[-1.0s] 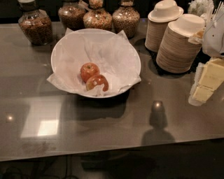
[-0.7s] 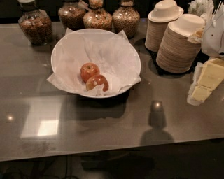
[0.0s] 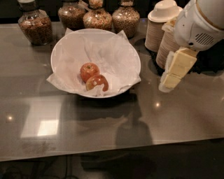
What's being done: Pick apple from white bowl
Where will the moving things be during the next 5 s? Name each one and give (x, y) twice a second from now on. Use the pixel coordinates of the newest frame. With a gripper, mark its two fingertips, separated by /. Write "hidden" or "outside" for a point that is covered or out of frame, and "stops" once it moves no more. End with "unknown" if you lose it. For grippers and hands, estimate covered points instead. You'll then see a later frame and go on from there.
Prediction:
robot gripper with yellow fingers: (164, 89)/(164, 28) (147, 85)/(147, 24) (140, 84)/(143, 24) (113, 75)/(120, 24) (99, 69)/(107, 28) (94, 67)/(104, 33) (93, 68)/(104, 35) (90, 69)/(97, 47) (88, 74)/(94, 56) (87, 82)/(95, 62) (86, 84)/(94, 64)

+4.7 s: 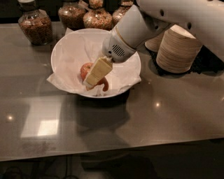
red-yellow apple: (97, 84) (97, 84) (97, 84) (97, 84) (97, 84) (97, 84) (97, 85) (97, 85) (97, 85) (98, 82) (101, 73)
robot gripper with yellow fingers: (87, 85)/(95, 64) (86, 84)/(94, 64) (85, 84)/(92, 63) (88, 87)/(94, 69) (90, 89)/(95, 71) (90, 90)/(95, 73) (91, 92)/(96, 75) (92, 93)/(96, 77) (92, 92)/(96, 77) (92, 90)/(97, 74) (96, 82)/(100, 65)

